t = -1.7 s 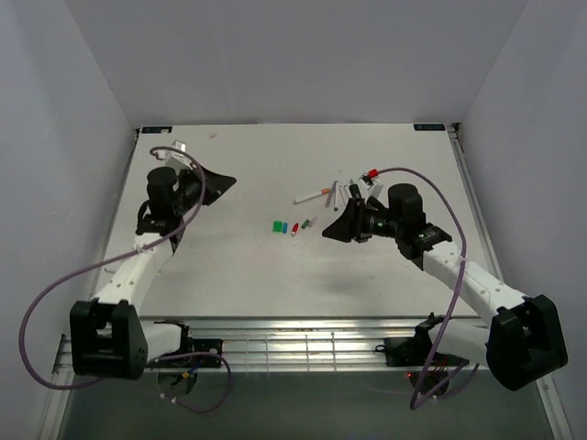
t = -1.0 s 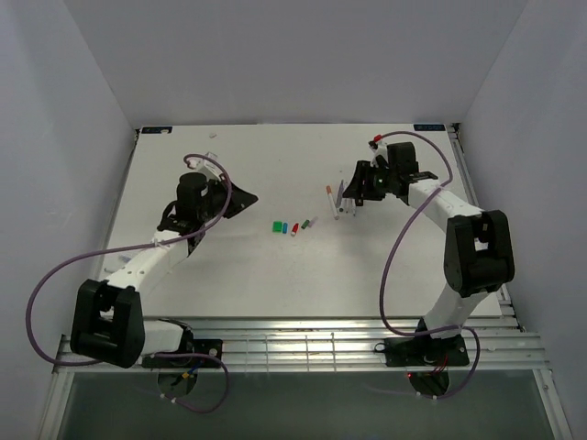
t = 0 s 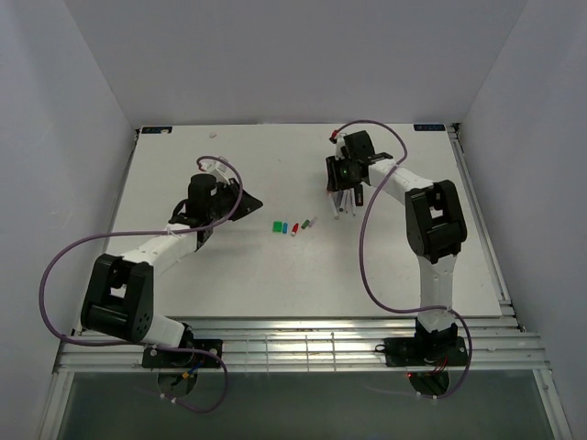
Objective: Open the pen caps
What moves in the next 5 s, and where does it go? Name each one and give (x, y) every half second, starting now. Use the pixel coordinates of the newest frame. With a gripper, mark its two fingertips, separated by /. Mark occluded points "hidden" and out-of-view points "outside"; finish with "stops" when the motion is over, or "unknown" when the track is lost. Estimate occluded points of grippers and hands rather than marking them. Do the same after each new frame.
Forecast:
white marker with orange tip: (333, 204) (330, 206) (328, 214) (319, 228) (310, 233) (306, 233) (305, 234) (301, 233) (298, 232) (296, 232) hidden
orange pen cap: (329, 190) (323, 192) (320, 200) (309, 212) (300, 216) hidden hidden hidden (285, 216) (283, 216) (274, 214)
robot's left gripper: (260, 204)/(262, 203) (259, 207)/(261, 206) (261, 210)/(264, 209) (281, 208)/(288, 206) (293, 216)/(299, 214) (297, 215)/(300, 214) (298, 214)/(300, 213) (295, 212)/(297, 210) (287, 199)/(289, 198) (282, 208)/(283, 208) (269, 206)/(271, 204)
robot's right gripper: (328, 189)/(336, 187) (322, 200)/(327, 199) (323, 206)/(324, 205) (313, 215)/(314, 215) (301, 221)/(301, 221) (298, 223)/(299, 223) (294, 225)/(297, 223) (294, 230)/(295, 230) (292, 217)/(294, 216) (284, 230)/(285, 229) (279, 225)/(281, 224)

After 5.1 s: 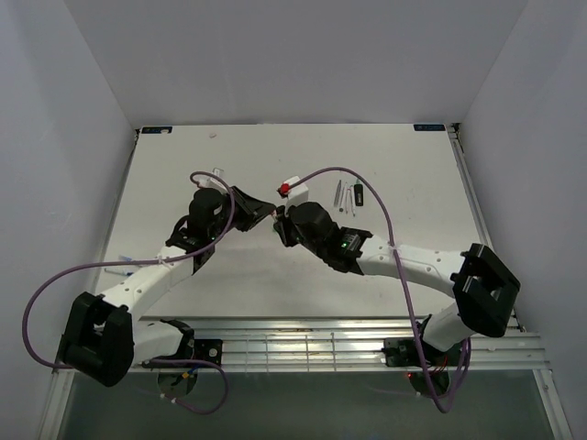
white marker with orange tip: hidden (294, 231) (299, 255) (299, 250) (298, 240) (296, 238) (296, 238) stops
orange pen cap: (273, 214) (276, 218) (283, 243) (283, 236) (283, 226) hidden hidden hidden hidden (284, 229) (283, 229)
robot's left gripper: (270, 206)/(271, 204) (273, 210)/(274, 209) (251, 187)/(258, 181) (268, 210)/(277, 205) (275, 219)/(281, 212) (290, 223)/(293, 217) stops
robot's right gripper: (279, 225)/(281, 224) (283, 233)/(283, 232) (291, 256)/(292, 254) (291, 250)/(292, 249) (289, 237)/(290, 236) (285, 236)/(286, 235) (285, 235)/(286, 234) (287, 238)/(288, 238) stops

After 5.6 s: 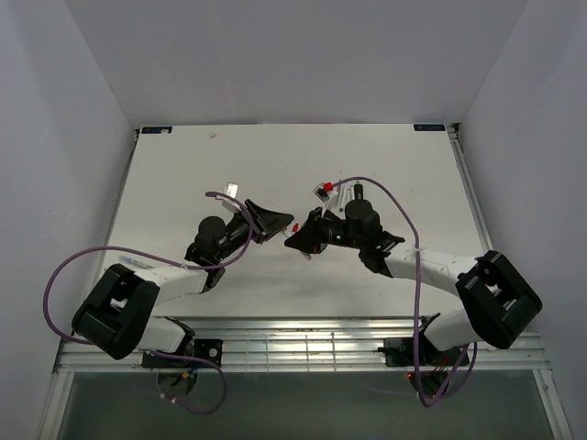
white marker with orange tip: (294, 242) (293, 240) (292, 238) hidden (327, 242) (375, 206) (378, 204) (373, 205) (368, 206) stops
orange pen cap: (282, 228) hidden hidden hidden (259, 201) (262, 226) (270, 231) stops
robot's left gripper: (290, 220)/(293, 216) (290, 218)/(291, 217) (289, 211)/(290, 209) (291, 203)/(292, 202) (266, 183)/(268, 182) (266, 223)/(268, 222) (262, 230)/(270, 227) (259, 229)/(270, 224) (225, 220)/(247, 206) (164, 242)/(182, 219) (133, 255)/(146, 232)
robot's right gripper: (285, 241)/(286, 240) (283, 239)/(285, 238) (282, 232)/(283, 231) (291, 227)/(293, 226) (310, 236)/(312, 235) (372, 201)/(374, 201) (376, 204)/(378, 205) (368, 200)/(375, 201) (368, 197)/(380, 198) (338, 200)/(351, 200) (340, 209)/(352, 209)

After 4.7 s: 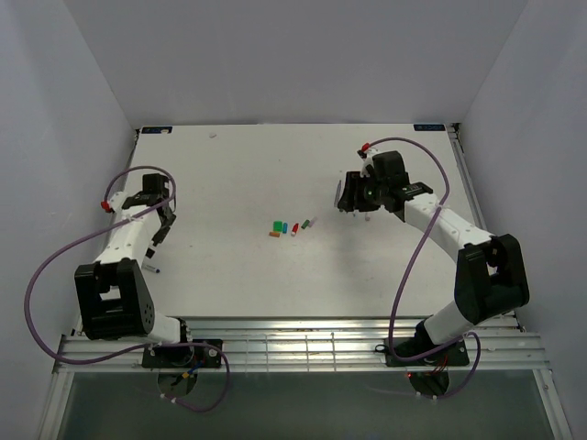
pale blue-grey pen: (141, 265) (141, 265) (145, 260) (148, 251) (167, 237) (233, 202) (274, 201) (295, 209) (297, 211) (302, 228) (301, 239)
translucent light blue pen cap: hidden hidden hidden hidden hidden (248, 173) (274, 182) (298, 189) (300, 190) (299, 208) (297, 218)
robot's left gripper: (146, 253)/(160, 230) (132, 261)/(145, 239) (140, 265)/(152, 244) (144, 262)/(151, 247) (158, 239)/(158, 239) (241, 199)/(241, 199) (285, 209)/(285, 209) (297, 214)/(297, 214) (299, 215)/(299, 215) (288, 206)/(298, 205) (296, 211)/(302, 212)
robot's right gripper: (339, 205)/(351, 205) (339, 211)/(351, 210) (339, 214)/(350, 213) (338, 214)/(349, 213) (339, 217)/(350, 216) (329, 210)/(338, 210) (300, 205)/(304, 205) (296, 204)/(297, 204) (290, 207)/(291, 207) (295, 221)/(296, 221) (292, 236)/(292, 236)

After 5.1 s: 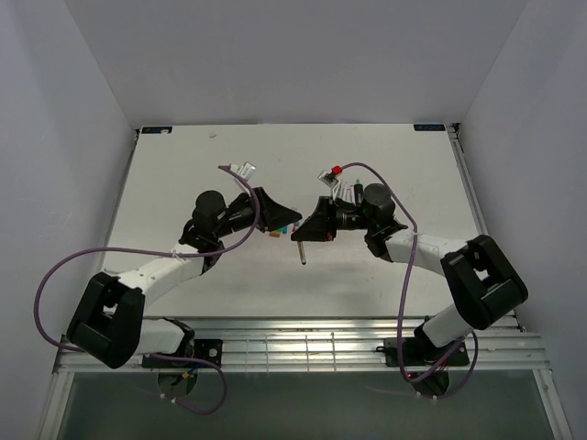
pale blue-grey pen: (300, 240) (297, 234) (297, 228) (296, 231) (283, 231) (293, 235) (302, 234) (306, 234) (310, 272) (339, 263) (370, 225)
translucent light blue pen cap: (296, 220) (292, 211) hidden (284, 211) (273, 216) (283, 220) (284, 220) (289, 216) (273, 169) (265, 168) (265, 210)
robot's left gripper: (297, 214)/(302, 215) (298, 211)/(298, 211) (287, 209)/(287, 208) (287, 207)/(288, 206) (274, 207)/(274, 207) (283, 214)/(283, 213) (281, 212)/(281, 212) (284, 206)/(285, 205) (285, 177)/(285, 177) (263, 154)/(264, 153) (262, 212)/(264, 211)
robot's right gripper: (290, 236)/(290, 235) (287, 230)/(288, 230) (291, 223)/(293, 223) (284, 227)/(286, 226) (273, 229)/(275, 228) (285, 234)/(286, 233) (291, 231)/(291, 230) (296, 230)/(297, 229) (302, 276)/(302, 275) (331, 269)/(333, 269) (378, 209)/(380, 209)

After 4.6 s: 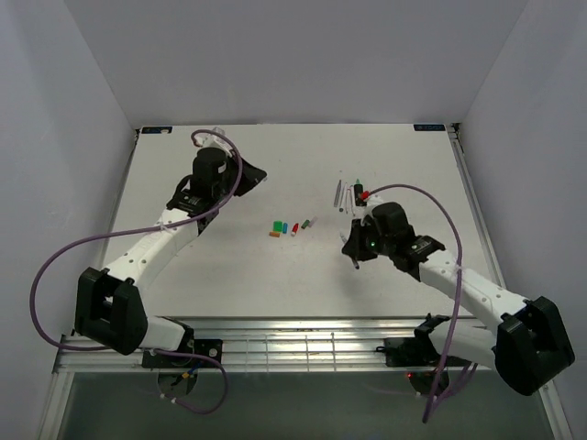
pale blue-grey pen: (349, 251) (378, 216) (382, 204) (374, 208) stops
translucent light blue pen cap: (265, 178) (265, 220) hidden (265, 238) stops
white pen with dark blue cap: hidden hidden hidden hidden hidden hidden (123, 273) hidden hidden hidden (182, 229)
robot's left gripper: (263, 173)/(264, 172) (265, 218)/(266, 217) (266, 233)/(270, 232) (262, 235)/(273, 231) (240, 230)/(260, 220) (147, 255)/(162, 229) (125, 278)/(134, 251) (129, 285)/(135, 260) (132, 286)/(137, 263) (133, 276)/(133, 273) (179, 224)/(180, 222)
robot's right gripper: (343, 250)/(345, 249) (380, 210)/(382, 211) (380, 202)/(381, 203) (373, 206)/(379, 207) (373, 198)/(382, 200) (350, 206)/(359, 206) (341, 212)/(350, 211) stops

